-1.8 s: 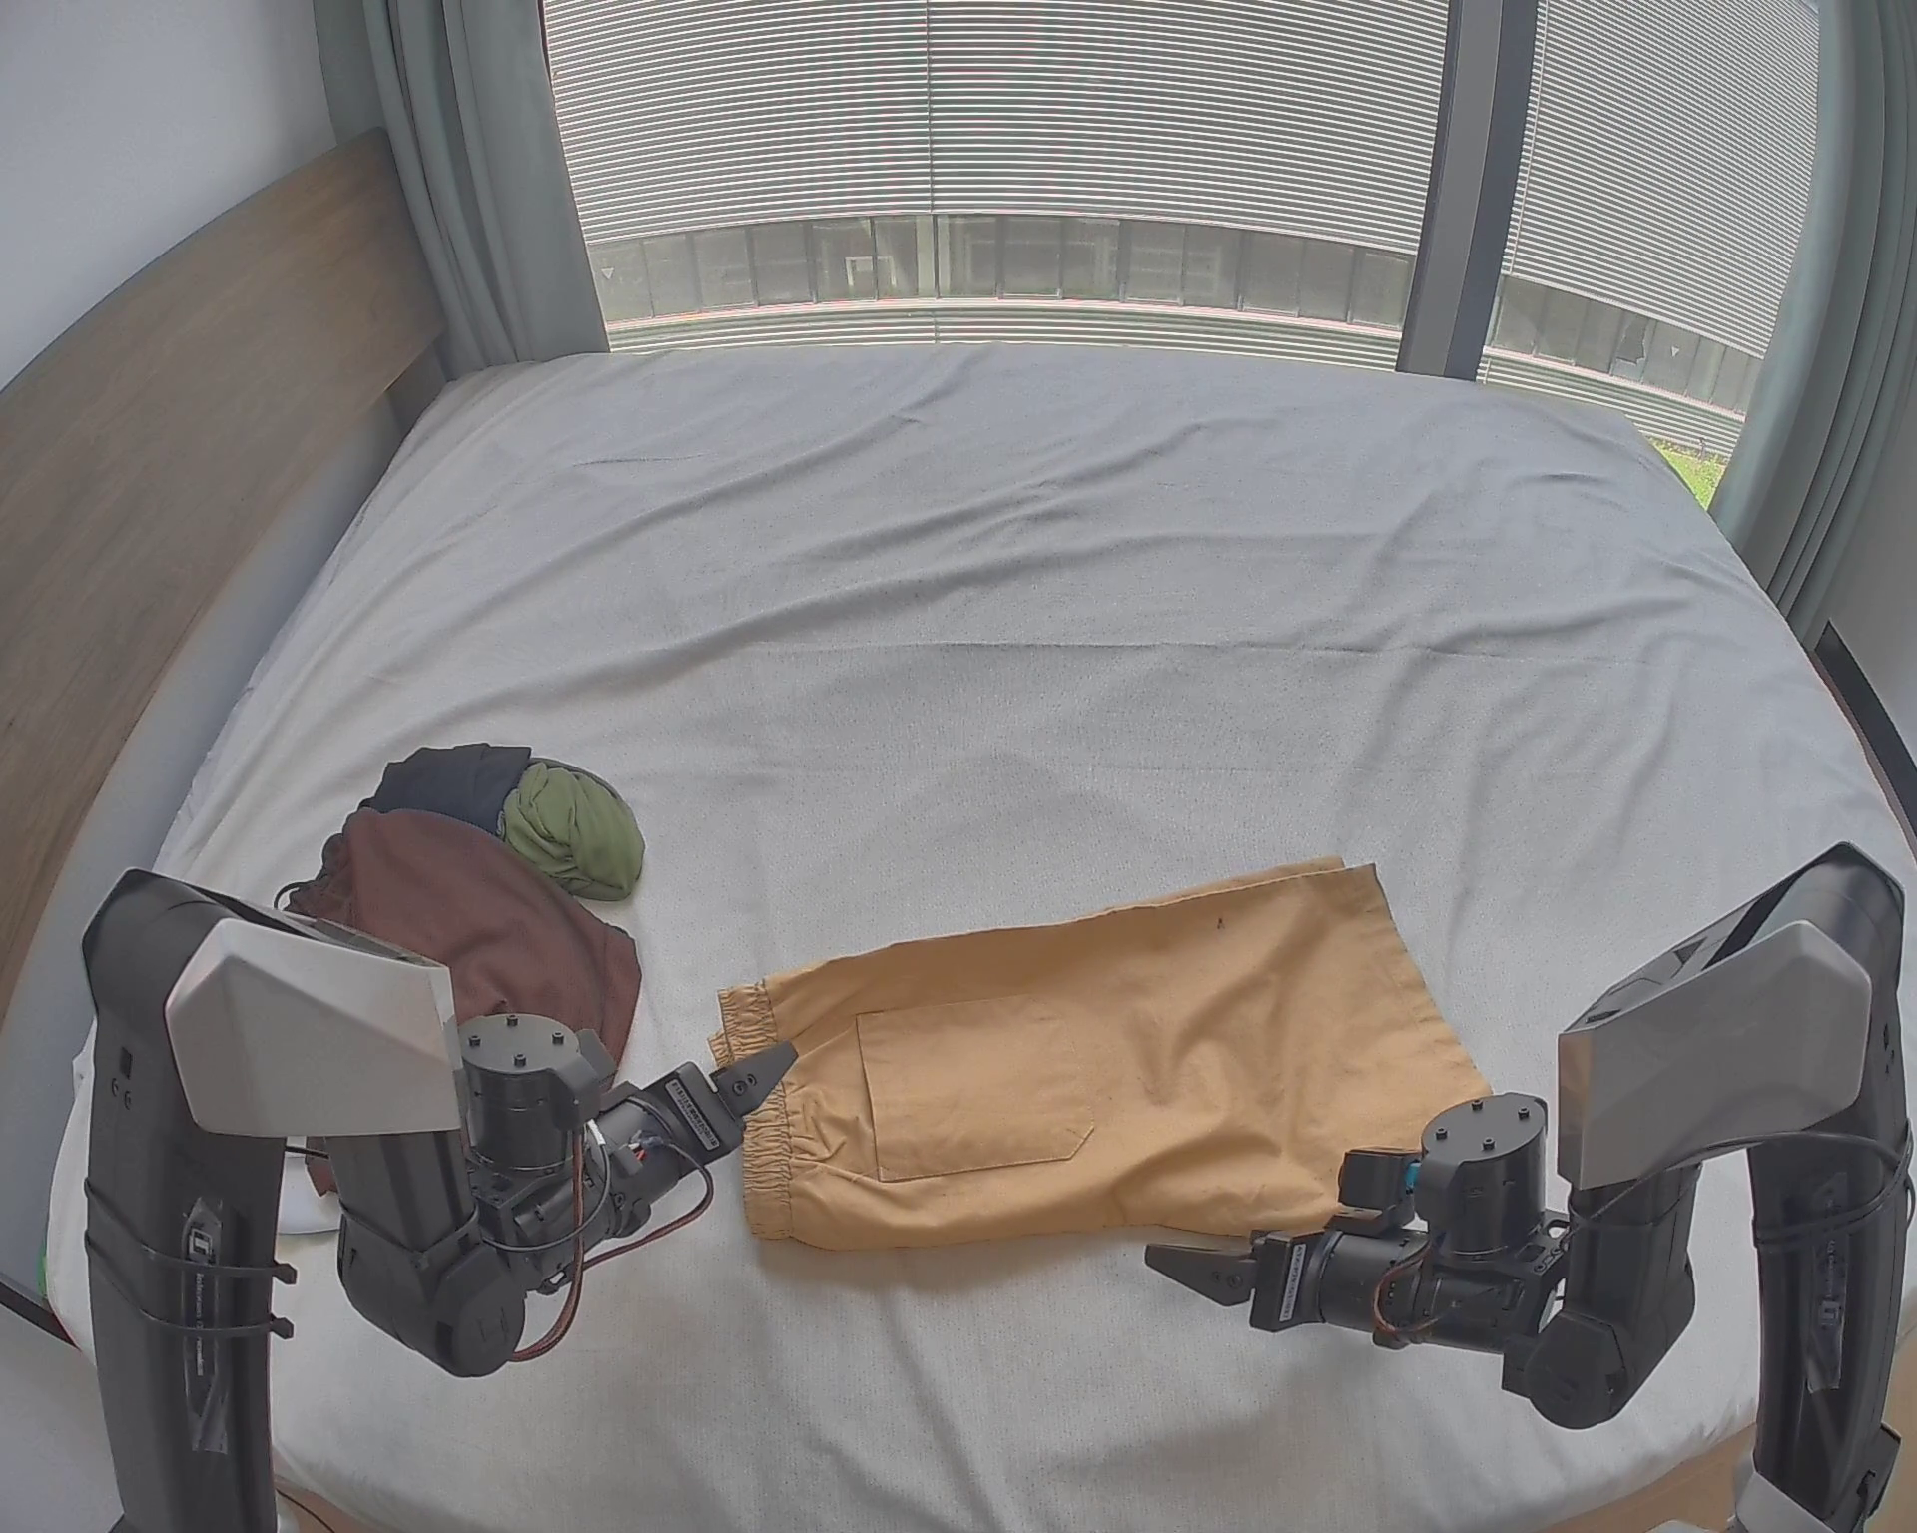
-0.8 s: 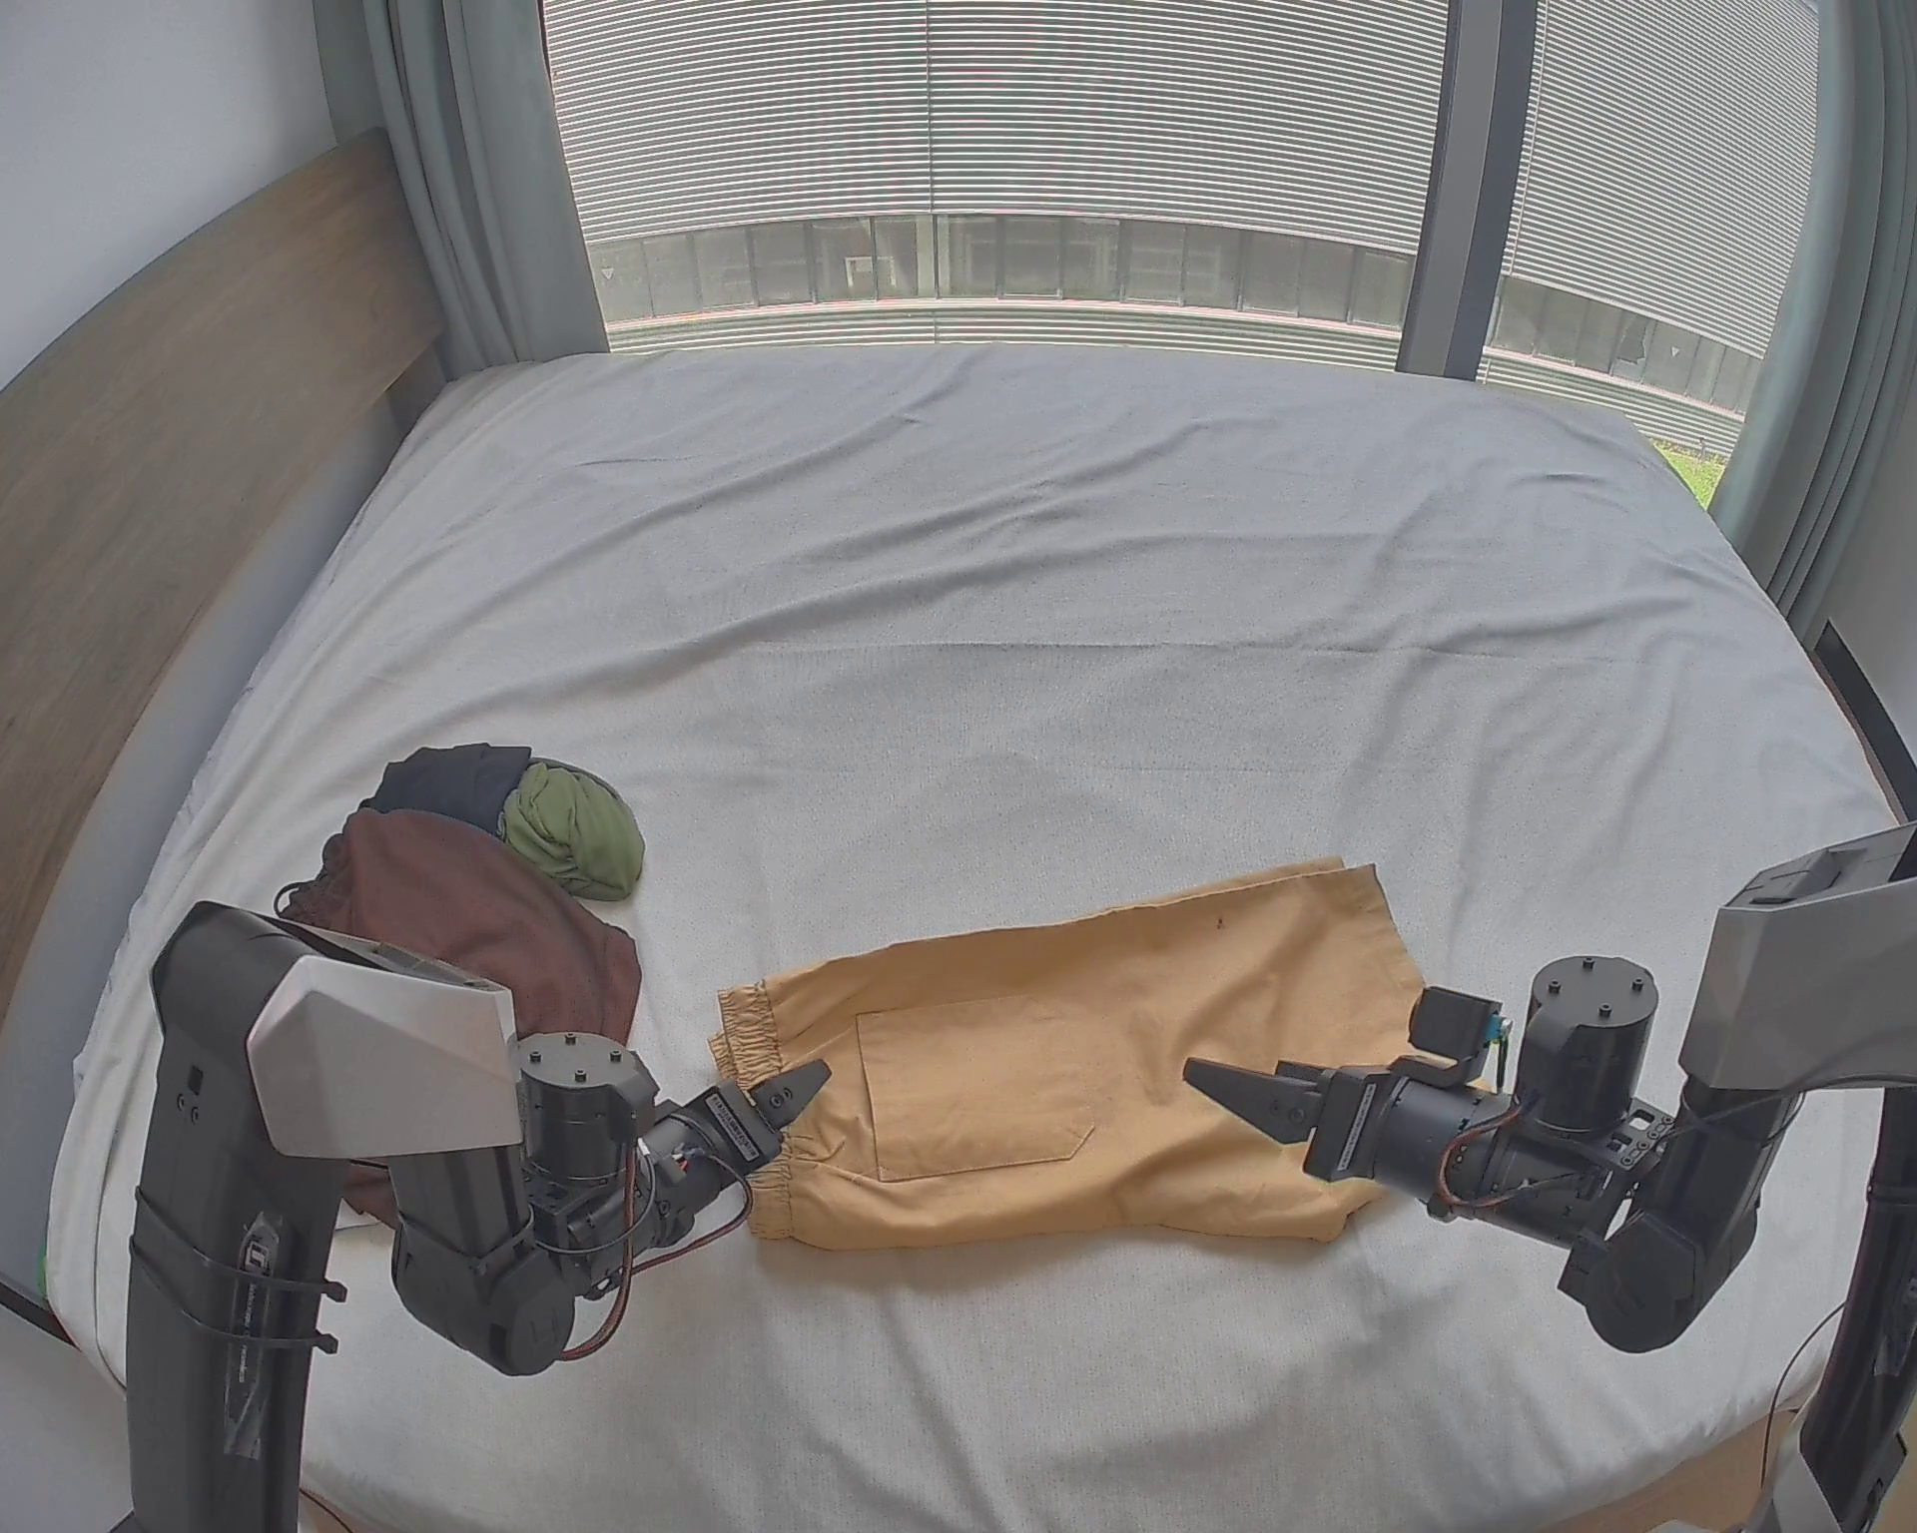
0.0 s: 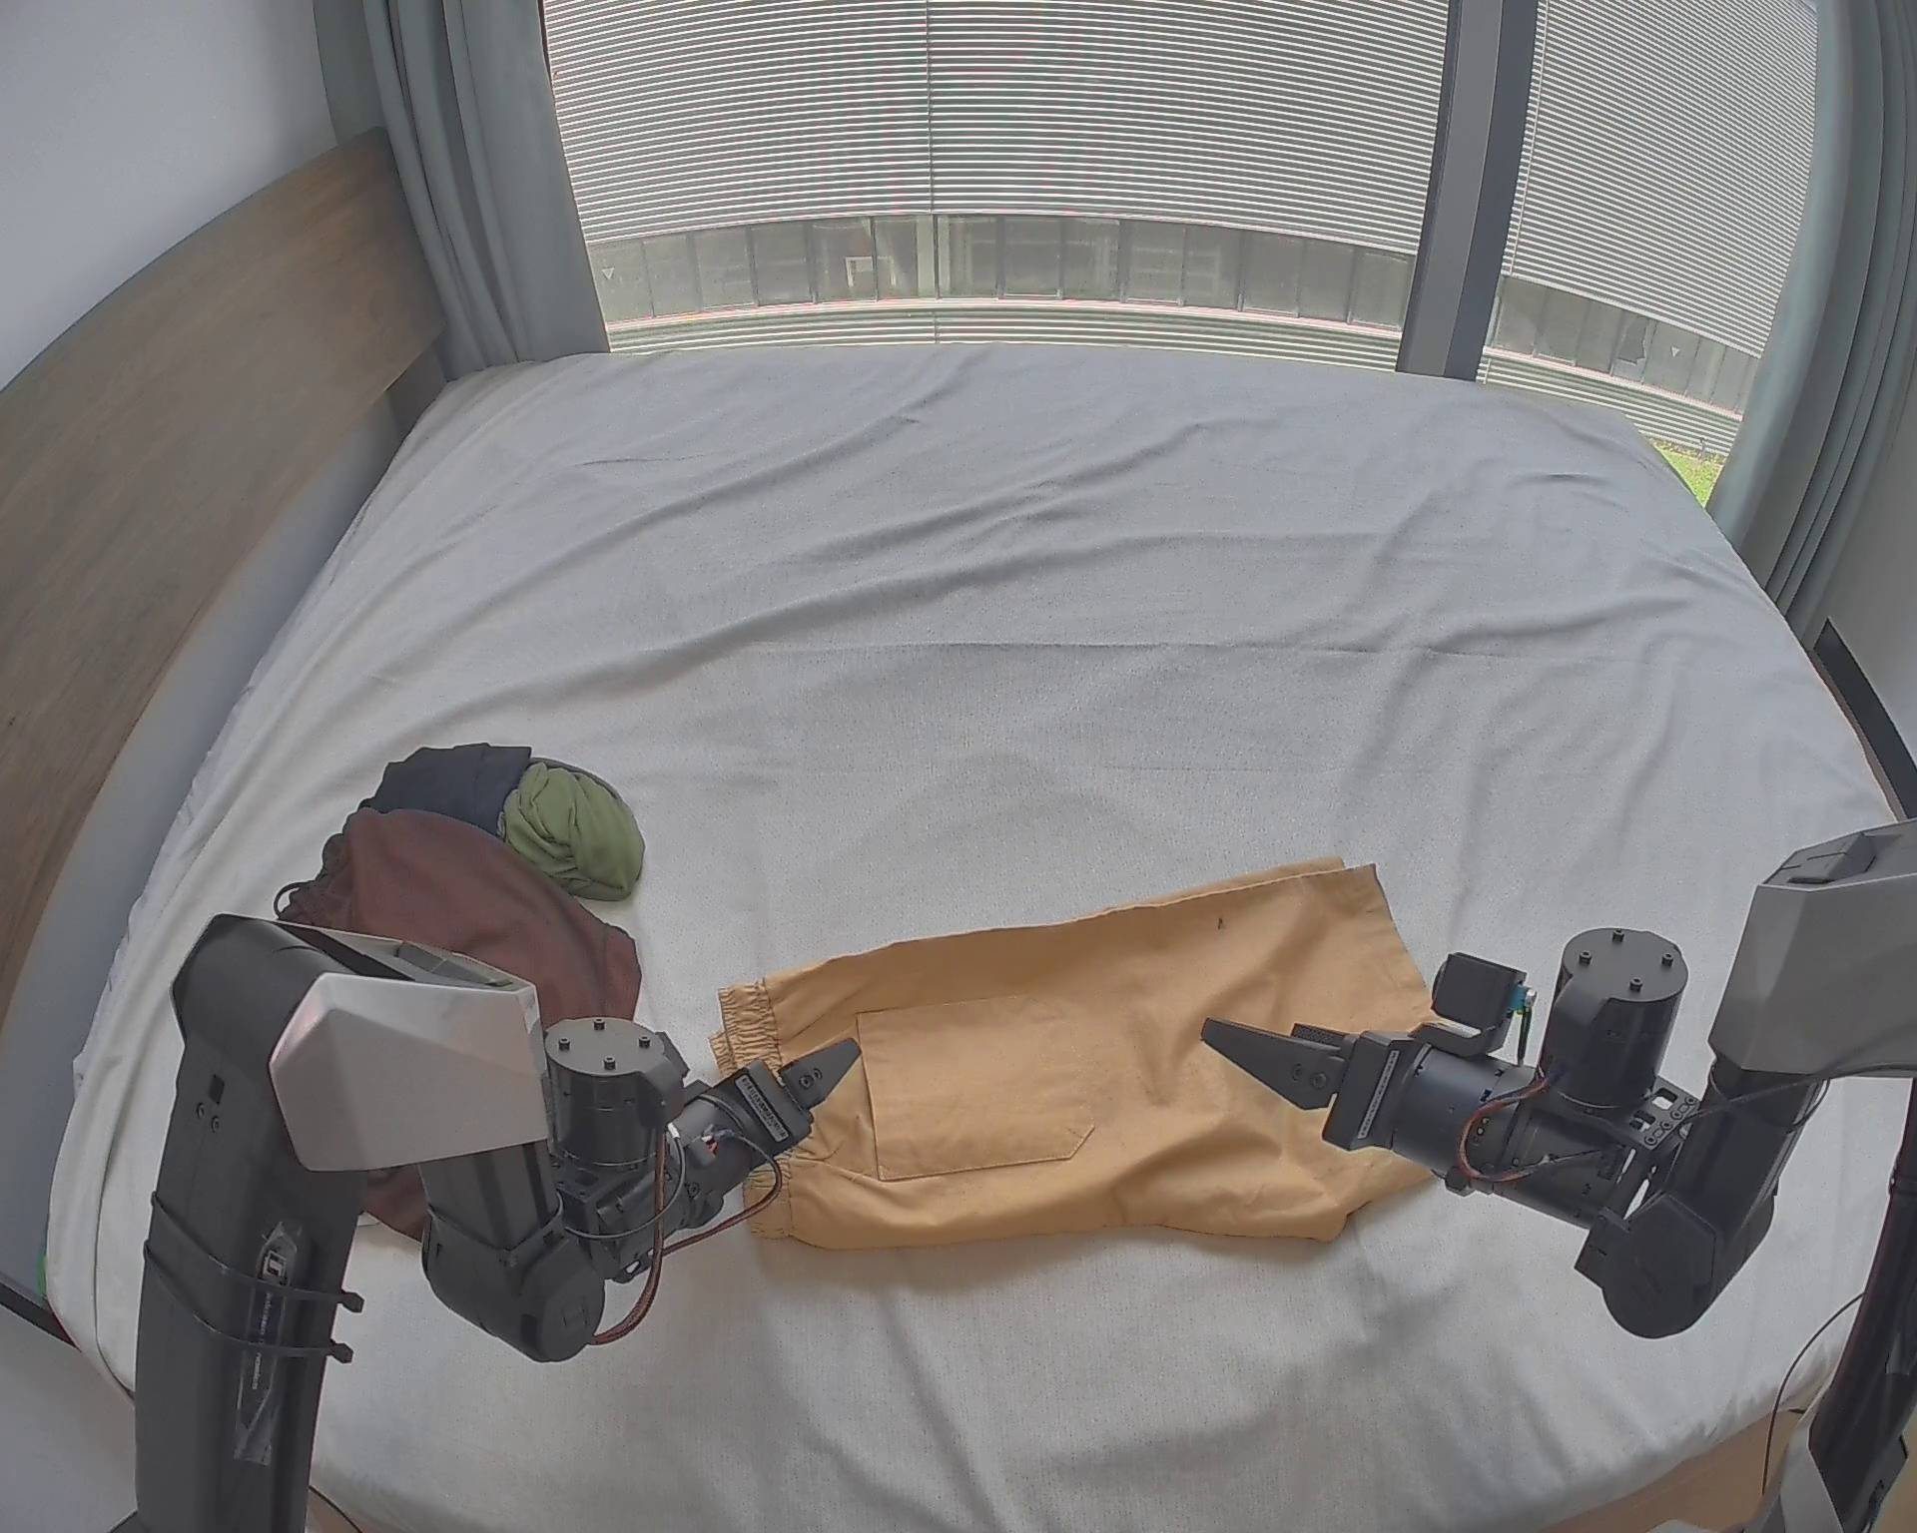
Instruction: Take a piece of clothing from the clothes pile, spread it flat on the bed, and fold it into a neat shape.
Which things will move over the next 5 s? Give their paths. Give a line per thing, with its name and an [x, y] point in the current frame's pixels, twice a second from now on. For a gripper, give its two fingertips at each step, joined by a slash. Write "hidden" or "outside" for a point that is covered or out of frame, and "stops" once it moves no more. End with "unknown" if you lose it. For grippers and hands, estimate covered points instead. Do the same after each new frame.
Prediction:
tan shorts: [1108, 1072] [1108, 1072] [1099, 1075] [1026, 1082] [953, 1090] [953, 1096] [1000, 1090] [1024, 1084] [1057, 1072] [1087, 1068] [1110, 1069]
robot's left gripper: [761, 1100]/[851, 1045] [776, 1092]/[845, 1051] [792, 1086]/[805, 1078] [728, 1076]/[739, 1067] [618, 1057]/[629, 1047] [635, 1052]/[646, 1043] [748, 1027]/[761, 1018] [806, 1010]/[819, 999] [902, 965]/[916, 952] [1019, 953]/[1034, 939] [1108, 974]/[1124, 961]
robot's right gripper: [1213, 1019]/[1300, 1024] [1215, 1013]/[1301, 1018] [1223, 1009]/[1309, 1016] [1226, 1028]/[1310, 1035] [1214, 1050]/[1300, 1056] [1213, 1055]/[1300, 1061] [1220, 1050]/[1305, 1057] [1221, 1049]/[1306, 1057] [1239, 1028]/[1323, 1040] [1301, 963]/[1379, 985] [1338, 926]/[1411, 956]

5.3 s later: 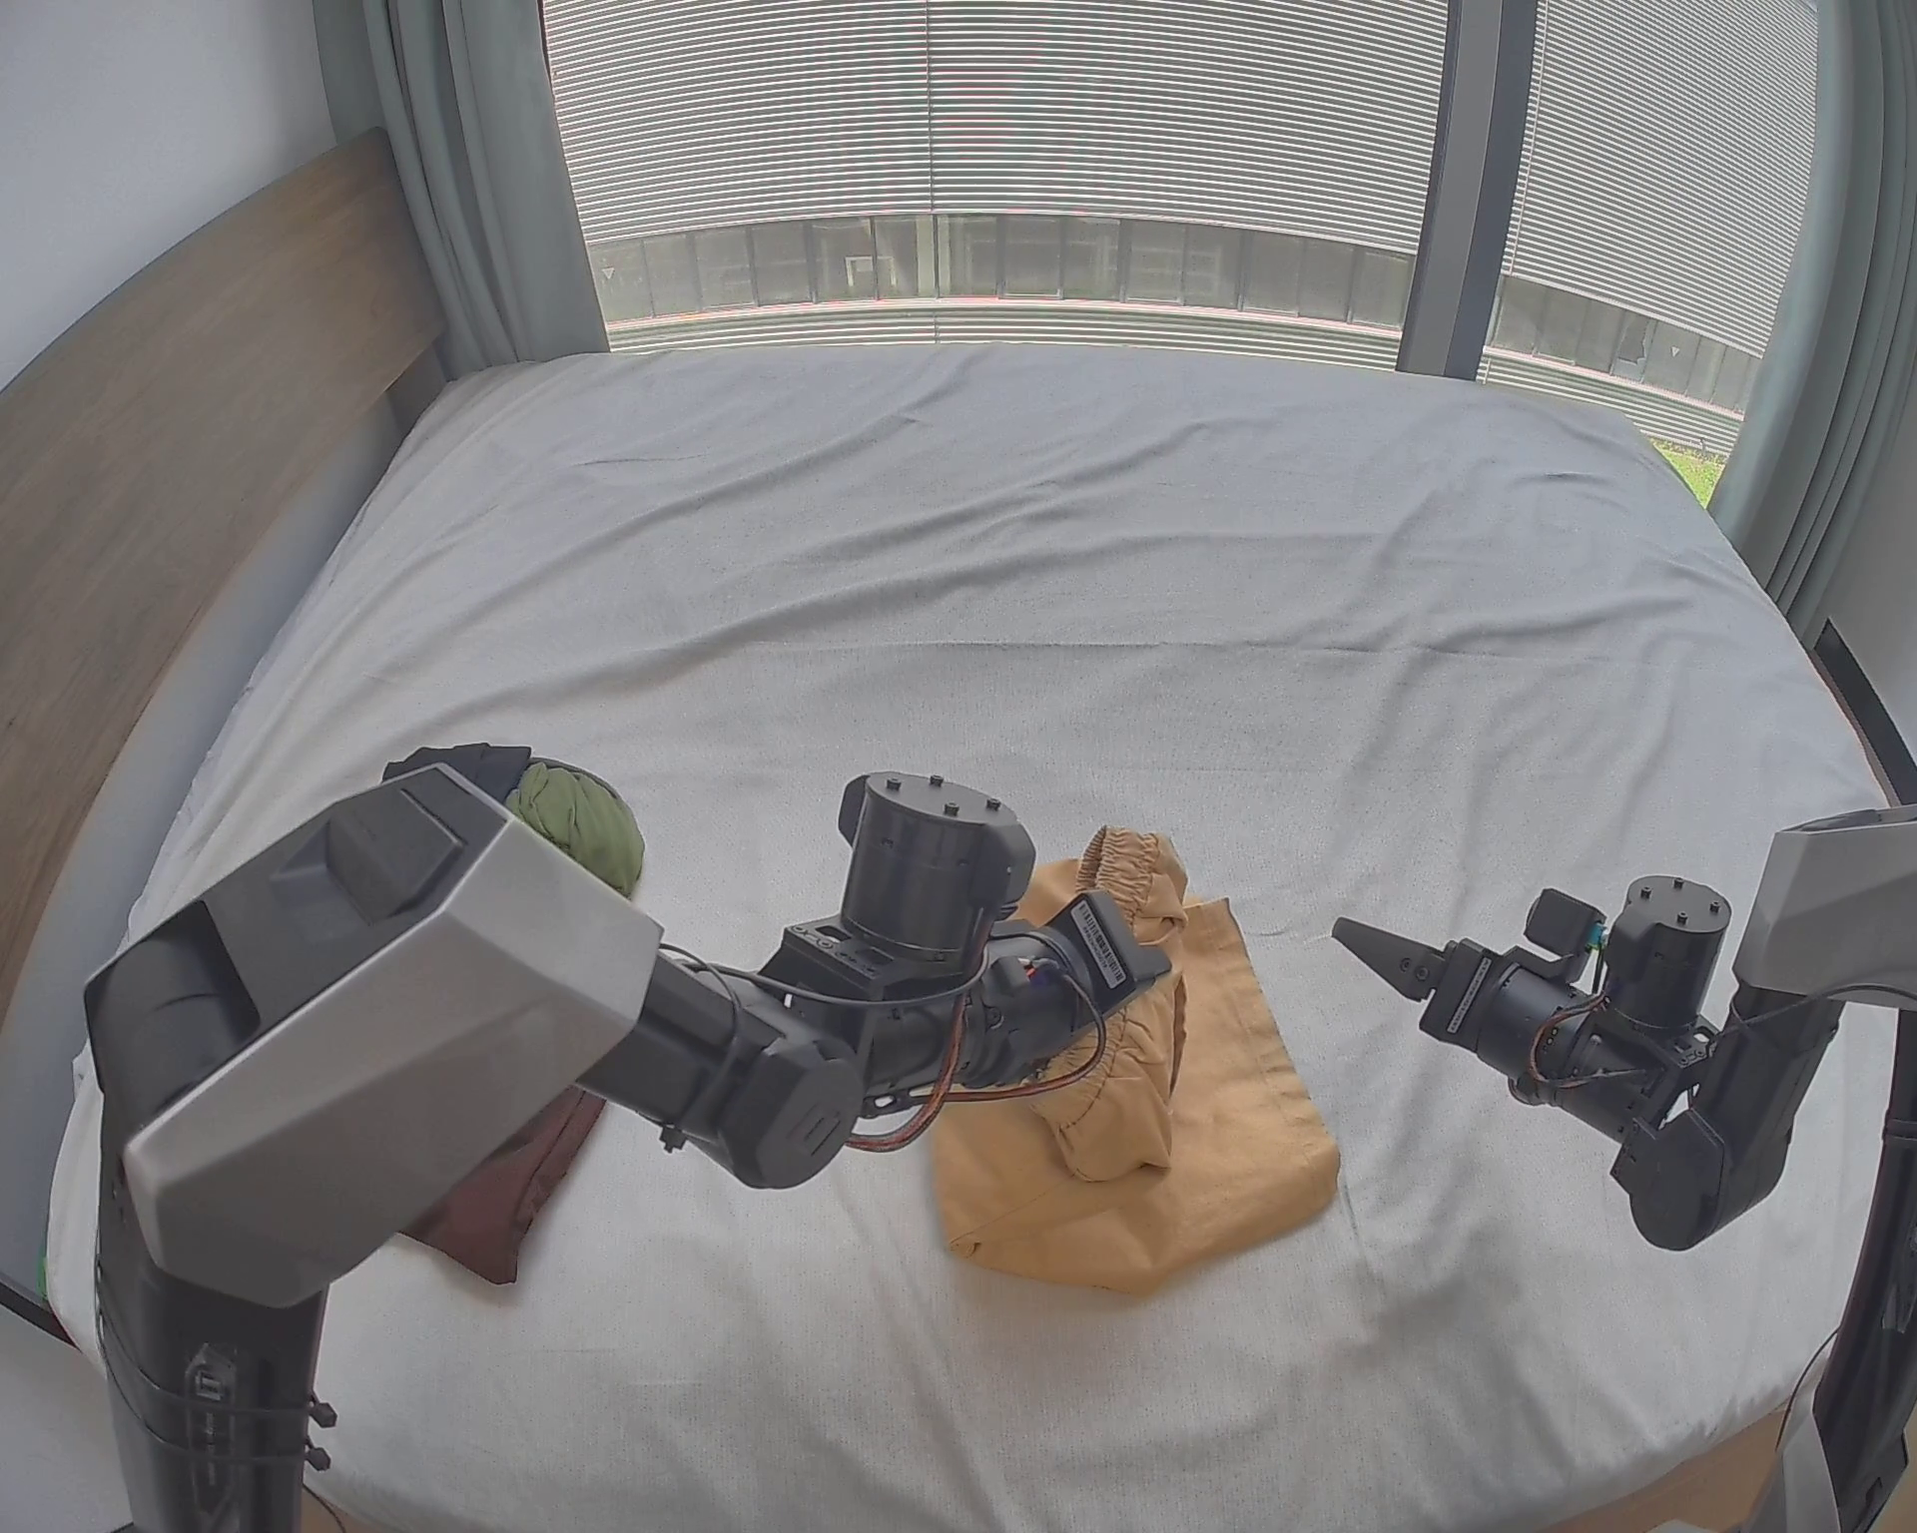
robot's left gripper: [1143, 971]/[1159, 959] [1183, 995]/[1200, 983] [1146, 1026]/[1232, 968] [1081, 1054]/[1205, 983] [974, 1023]/[1100, 947] [813, 989]/[931, 909] [749, 985]/[850, 904] [746, 1003]/[844, 919] [758, 1018]/[855, 938] stops
robot's right gripper: [1344, 920]/[1417, 950] [1351, 915]/[1423, 946] [1351, 914]/[1423, 945] [1344, 933]/[1418, 963] [1324, 1003]/[1402, 1031] [1281, 1055]/[1360, 1078] [1236, 1048]/[1316, 1070] [1267, 1035]/[1285, 1040] [1280, 1010]/[1291, 1014] [1252, 1015]/[1331, 1041] [1247, 1095]/[1325, 1125]

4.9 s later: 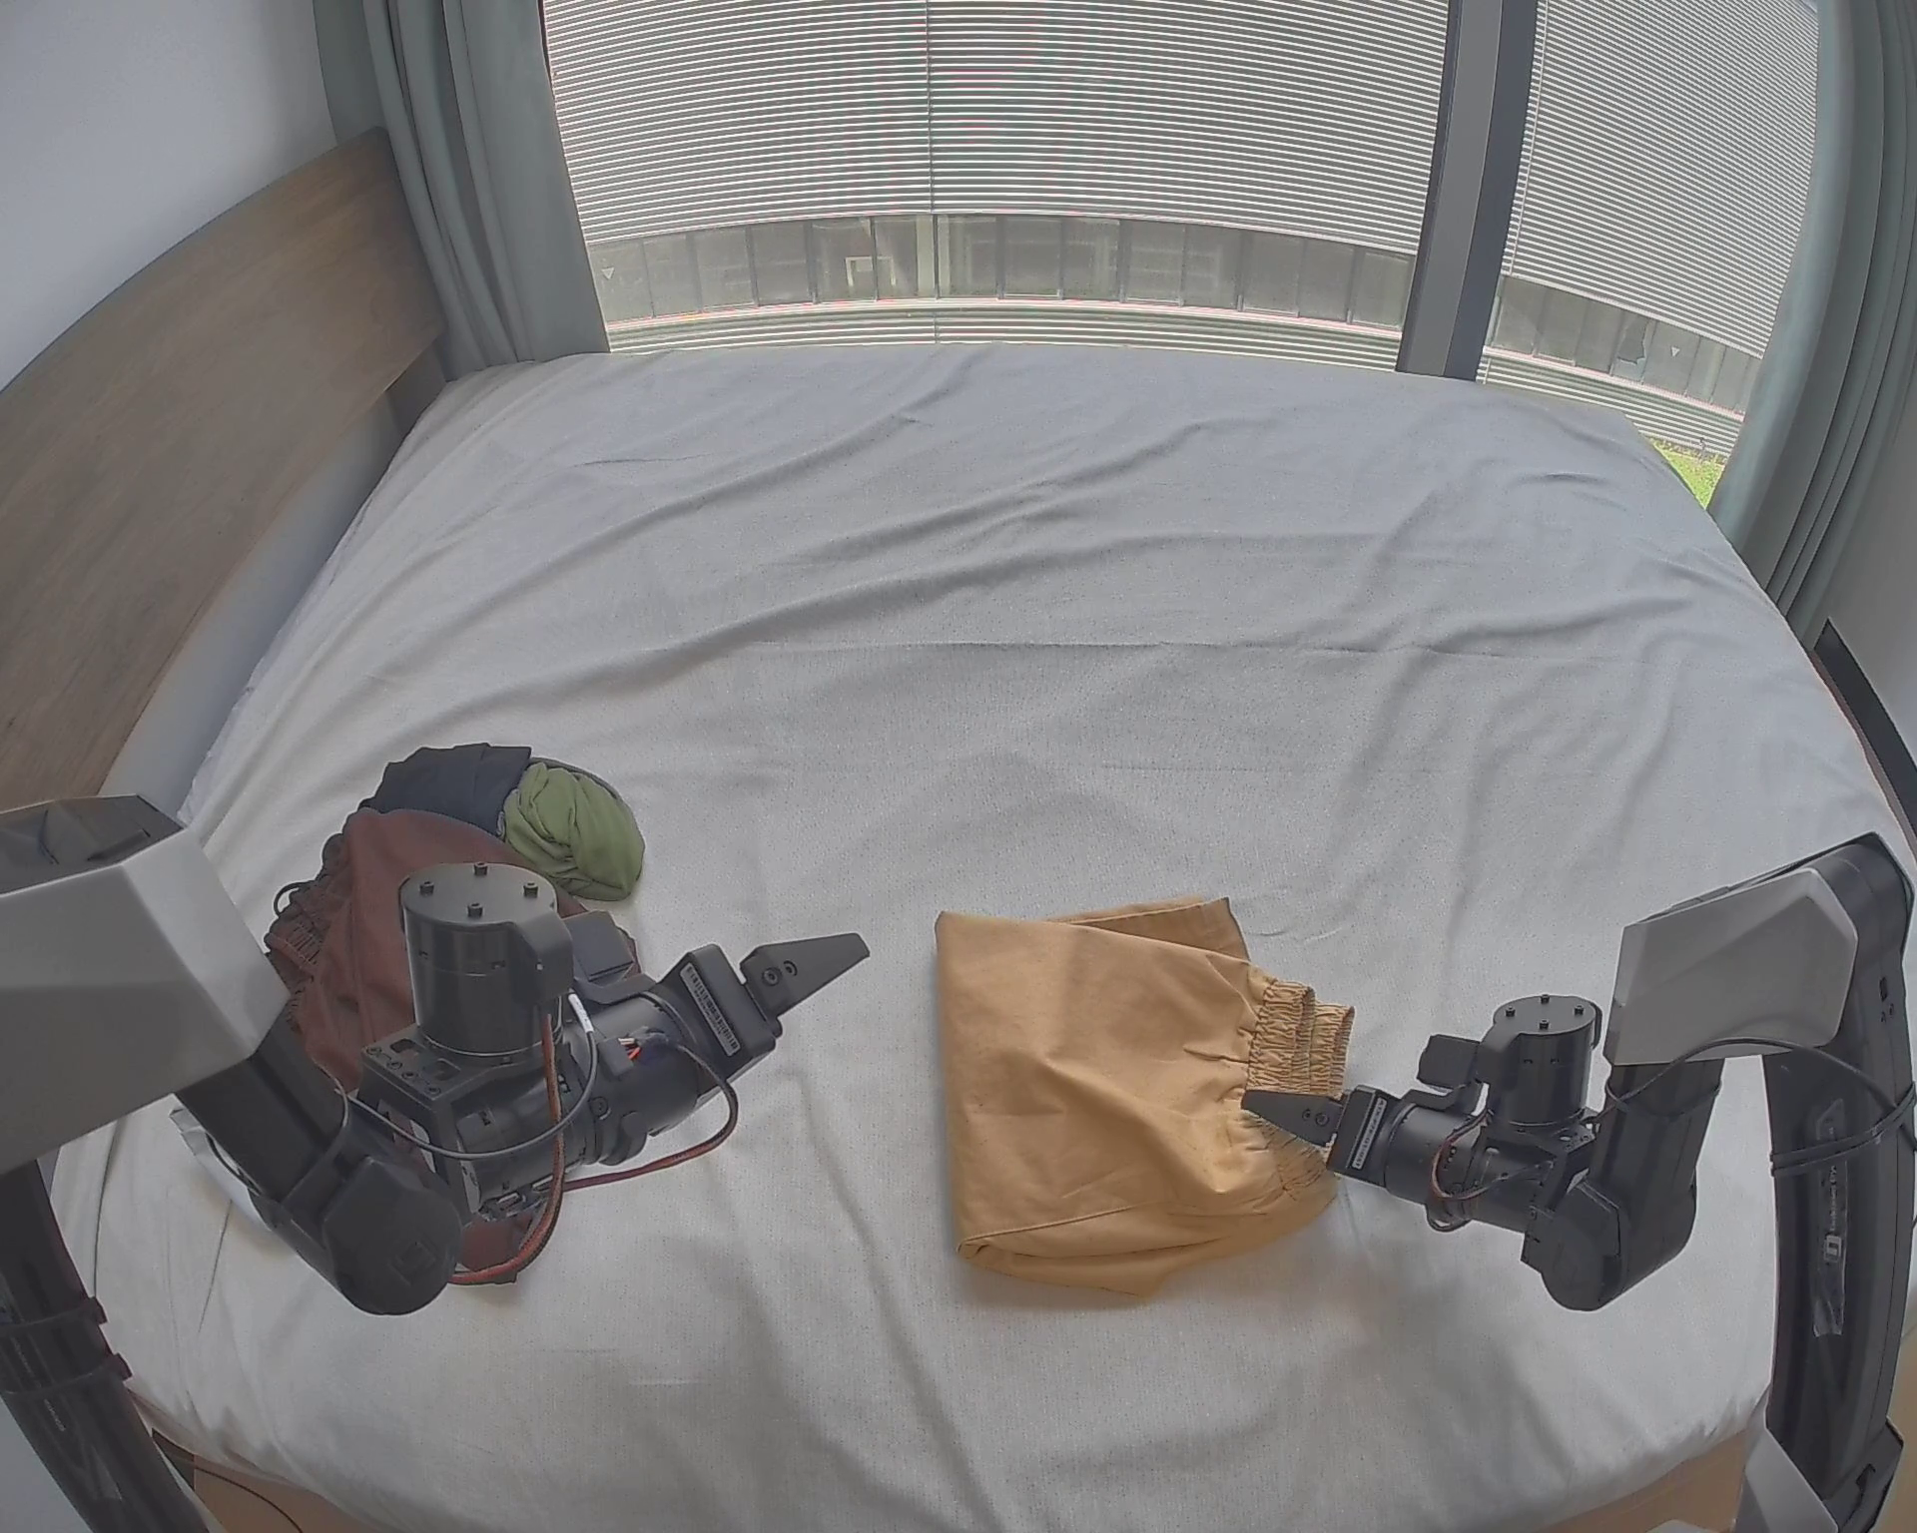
tan shorts: [1129, 1093] [1125, 1093] [1123, 1093] [1115, 1093] [1110, 1092] [1105, 1090] [1102, 1045] [1099, 922] [1049, 812] [1010, 781] [992, 801]
robot's left gripper: [760, 1026]/[858, 946] [768, 1030]/[867, 952] [770, 1029]/[869, 951] [767, 1032]/[867, 955] [756, 1024]/[853, 946] [741, 1013]/[837, 933] [739, 1013]/[835, 933] [739, 1017]/[836, 937] [702, 1014]/[808, 956] [668, 1021]/[786, 998] [660, 1020]/[777, 996]
robot's right gripper: [1251, 1091]/[1329, 1120] [1214, 1099]/[1287, 1137] [1192, 1093]/[1264, 1133] [1224, 1115]/[1236, 1121] [1216, 1117]/[1230, 1125] [1208, 1068]/[1220, 1075] [1189, 987]/[1199, 996] [1163, 855]/[1171, 865] [1122, 752]/[1132, 766] [1055, 669]/[1066, 684] [1029, 704]/[1040, 717]

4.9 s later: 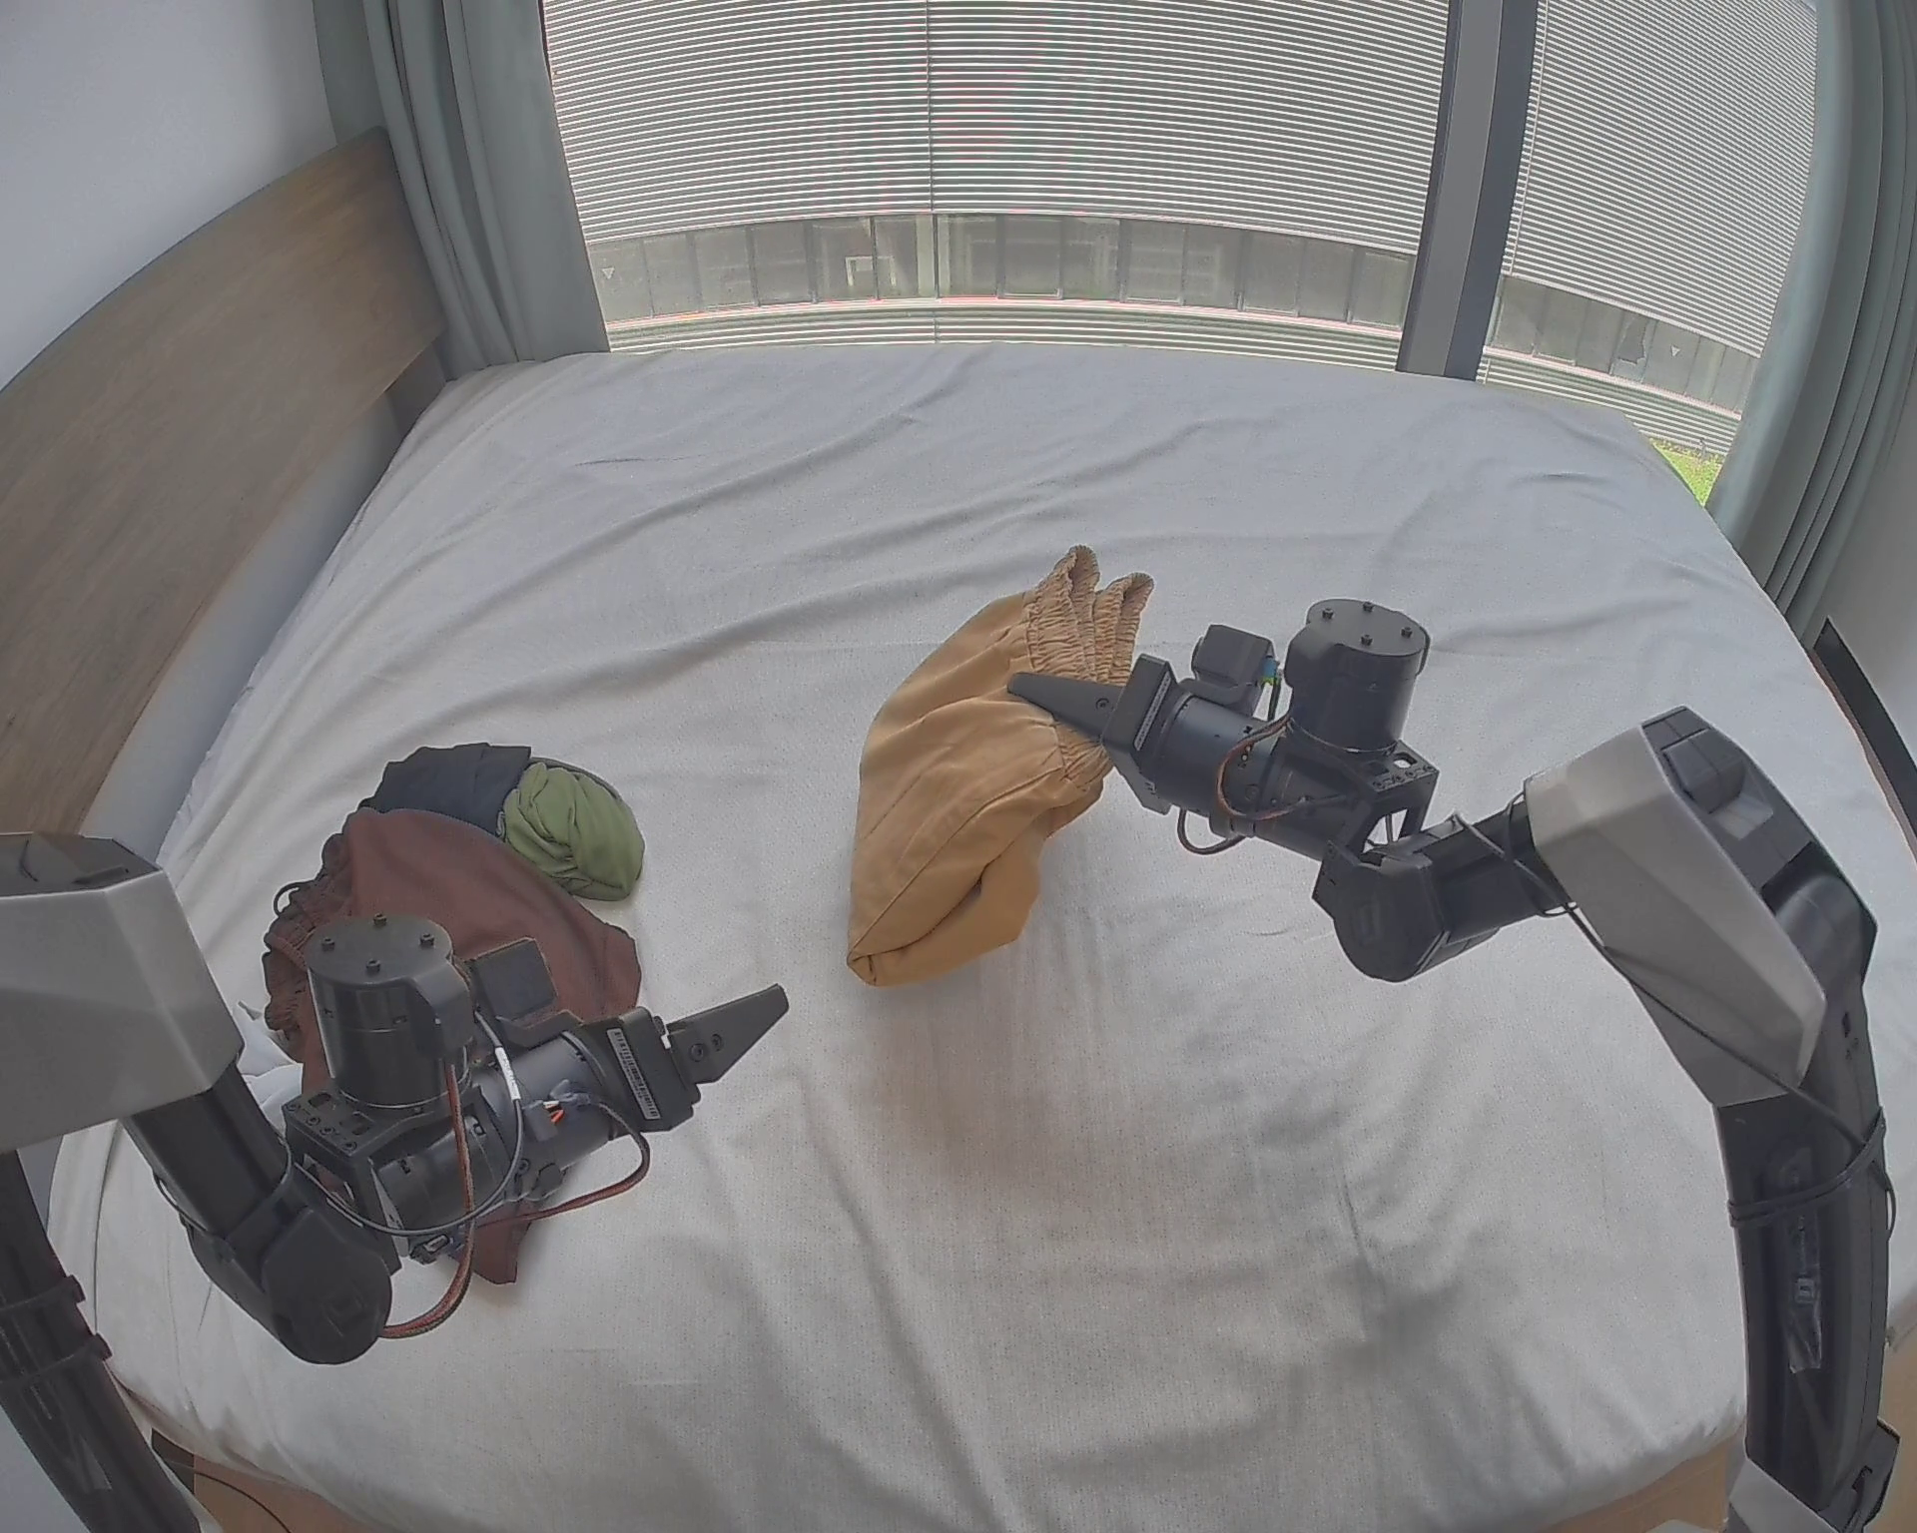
tan shorts: [982, 772] [1014, 868] [1029, 887] [1039, 892] stops
robot's left gripper: [660, 1020]/[778, 996] [660, 1022]/[777, 998] [663, 1026]/[780, 1003] [665, 1026]/[782, 1003] [666, 1021]/[783, 998] [662, 1011]/[777, 986] [660, 1009]/[775, 983] [662, 972]/[772, 933] [608, 935]/[727, 913] [426, 1018]/[544, 1068] [349, 1178]/[474, 1308]
robot's right gripper: [1019, 676]/[1030, 690] [1106, 813]/[1118, 824] [1123, 868]/[1134, 877] [1158, 839]/[1212, 881] [1253, 724]/[1303, 774] [1106, 732]/[1166, 776] [1103, 855]/[1169, 886] [1134, 834]/[1203, 869] [1331, 787]/[1403, 810] [1641, 956]/[1691, 930] [1752, 1160]/[1792, 1075]

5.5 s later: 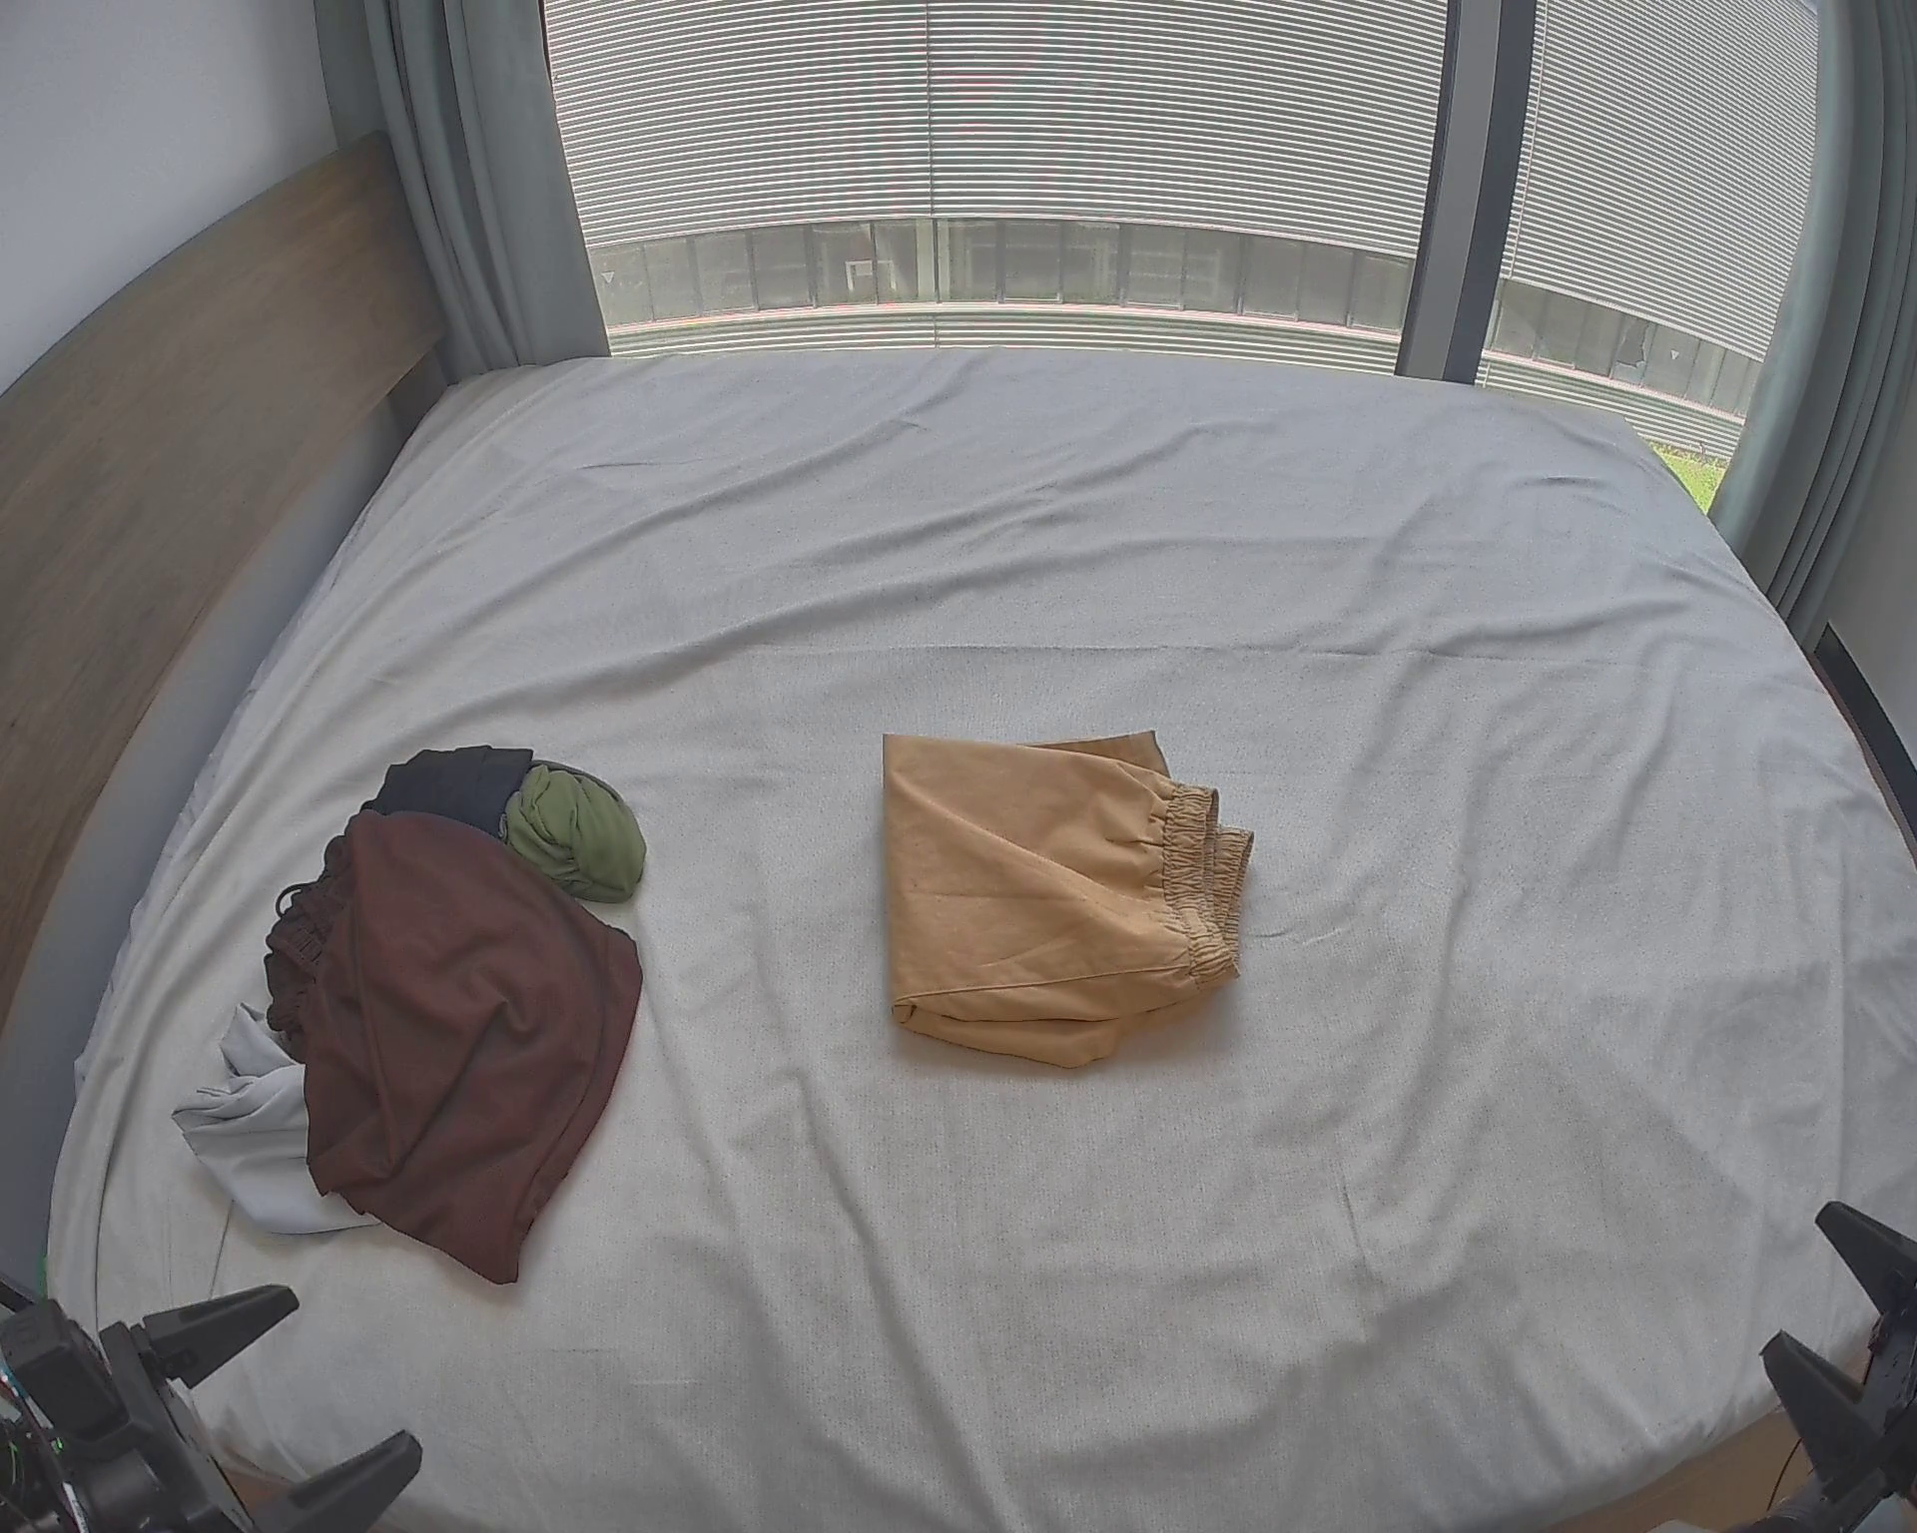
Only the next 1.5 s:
robot's left gripper: [291, 1288]/[408, 1432] [188, 1308]/[302, 1419] [69, 1264]/[193, 1334] [92, 1276]/[233, 1372]
robot's right gripper: [1780, 1320]/[1830, 1198] [1807, 1275]/[1897, 1203] [1824, 1261]/outside [1817, 1269]/[1914, 1207]

